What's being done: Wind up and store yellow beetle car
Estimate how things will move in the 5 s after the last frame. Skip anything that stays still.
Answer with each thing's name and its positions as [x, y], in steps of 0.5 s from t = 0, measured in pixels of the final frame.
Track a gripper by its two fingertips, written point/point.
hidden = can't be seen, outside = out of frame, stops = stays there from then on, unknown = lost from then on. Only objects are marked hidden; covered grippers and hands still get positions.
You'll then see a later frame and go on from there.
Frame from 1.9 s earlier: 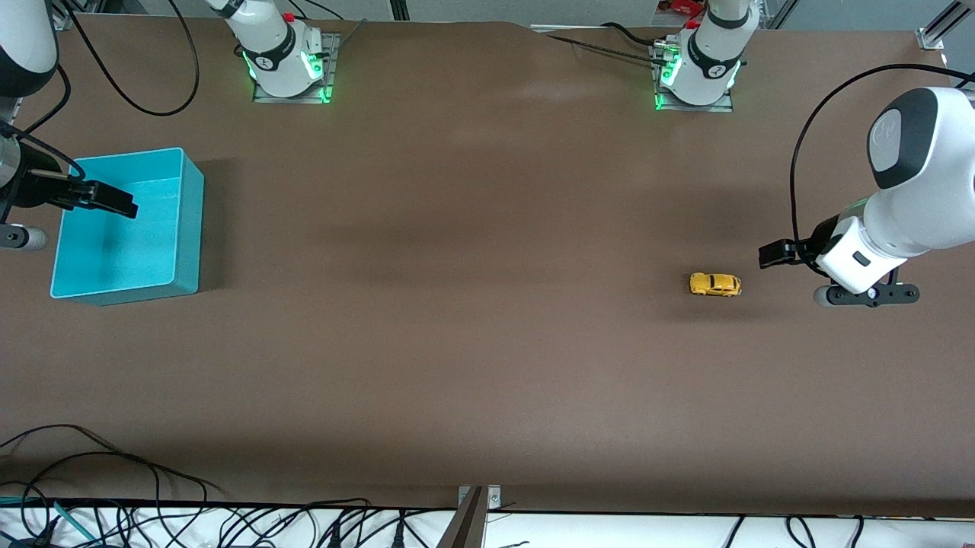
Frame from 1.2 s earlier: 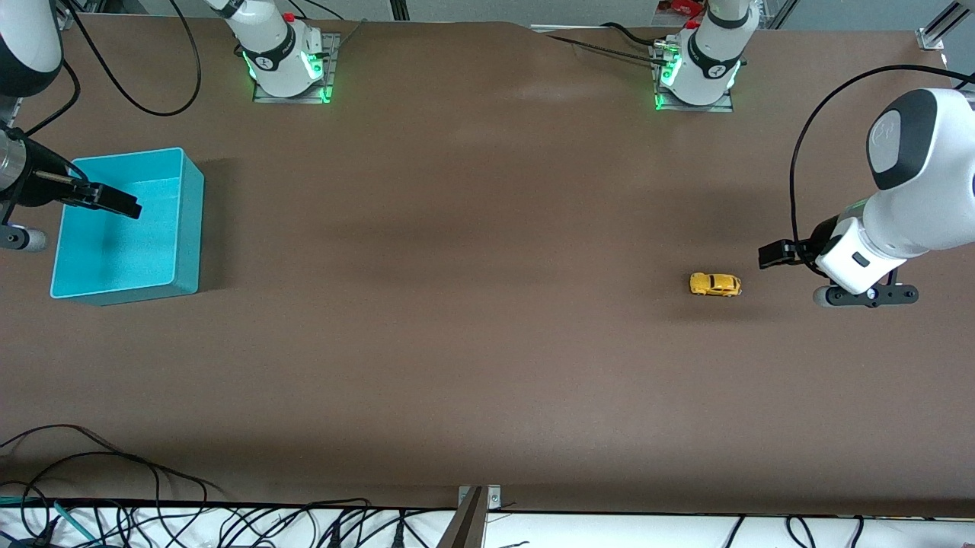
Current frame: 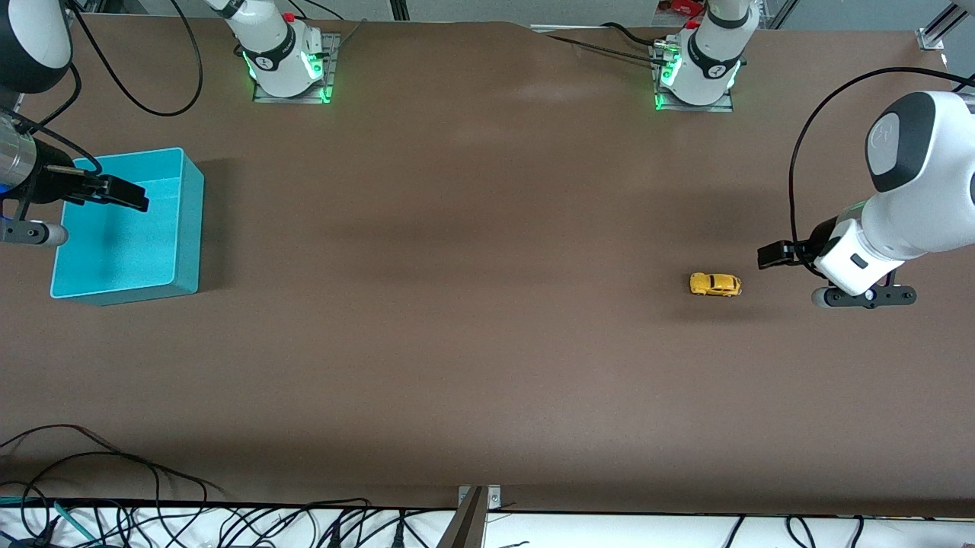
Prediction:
robot's left gripper: [761, 262]/[809, 262] [761, 262]/[809, 262] [761, 262]/[809, 262] [761, 262]/[809, 262] [761, 262]/[809, 262] [761, 262]/[809, 263] [759, 276]/[798, 254] [738, 299]/[753, 262] [717, 303]/[722, 265] [715, 298]/[719, 265] [710, 293]/[714, 266]

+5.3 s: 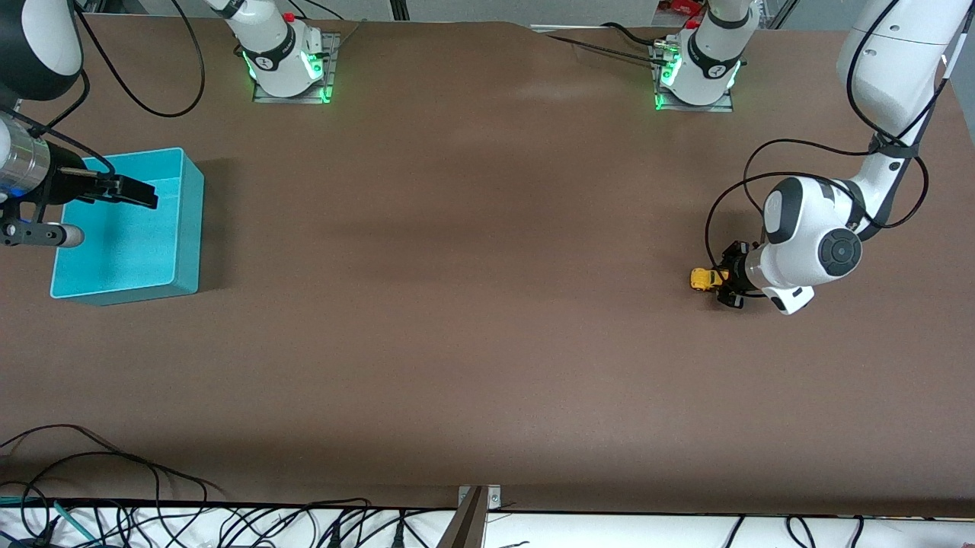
yellow beetle toy car: [714, 280] [670, 280] [664, 279] [689, 282] [714, 284] [738, 286] [746, 286] stops
robot's left gripper: [710, 289]/[712, 271] [668, 288]/[668, 270] [656, 286]/[655, 268] [688, 291]/[689, 273] [709, 293]/[709, 275] [736, 296]/[736, 278] stops

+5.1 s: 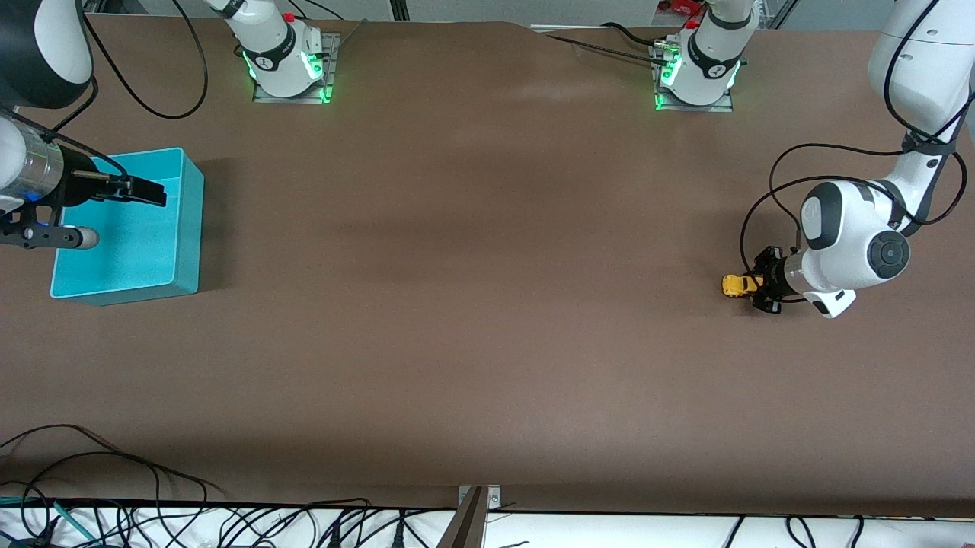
yellow beetle toy car: [746, 286] [742, 286] [680, 281] [474, 269] [304, 257] [236, 247] stops
robot's left gripper: [743, 296]/[744, 278] [740, 299]/[741, 273] [738, 303]/[740, 268] [738, 303]/[740, 268] [744, 305]/[753, 269] [750, 301]/[776, 272] [765, 281]/[807, 266] [786, 261]/[836, 253] [800, 233]/[856, 231] [810, 229]/[865, 230] [810, 229]/[866, 230]
robot's right gripper: [105, 195]/[161, 200] [105, 196]/[160, 200] [105, 196]/[160, 201] [109, 197]/[164, 201] [112, 199]/[167, 202] [113, 200]/[167, 204] [112, 203]/[167, 207] [111, 209]/[165, 213] [129, 231]/[180, 237] [157, 240]/[204, 246] [187, 248]/[230, 252]

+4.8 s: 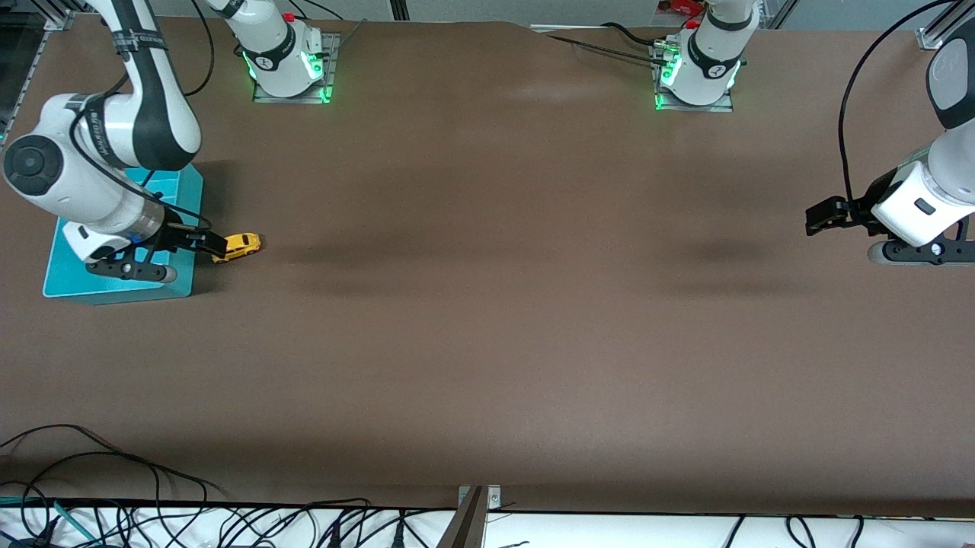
yellow beetle toy car: [236, 247] [236, 247] [236, 247] [236, 247] [234, 246] [226, 242] [210, 249] [186, 255] [147, 234] [108, 202] [111, 192]
robot's right gripper: [176, 248]/[220, 253] [201, 237]/[241, 245] [216, 219]/[244, 244] [220, 217]/[236, 249] [223, 219]/[236, 249] [225, 231]/[228, 246] [210, 238]/[212, 254] [186, 245]/[186, 261] [144, 222]/[145, 240] [101, 187]/[104, 204] [112, 181]/[115, 197]

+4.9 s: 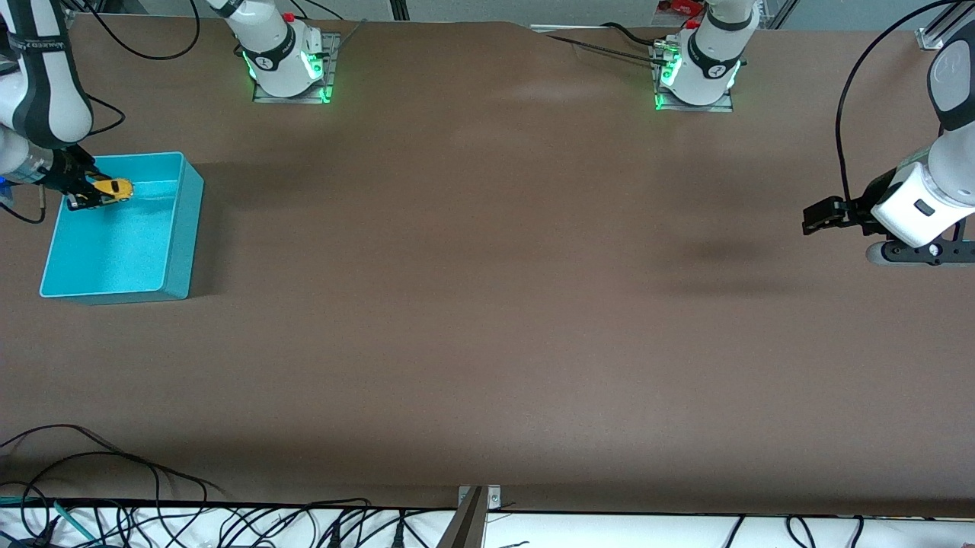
yellow beetle toy car: [108, 190] [124, 198] [128, 201] stops
robot's right gripper: [109, 181]/[112, 197] [124, 189]/[127, 204] [134, 194]/[136, 209] [142, 188]/[150, 221] [113, 182]/[124, 221] [98, 191]/[98, 234] [86, 177]/[110, 216] [111, 175]/[145, 206] [85, 163]/[133, 177] stops

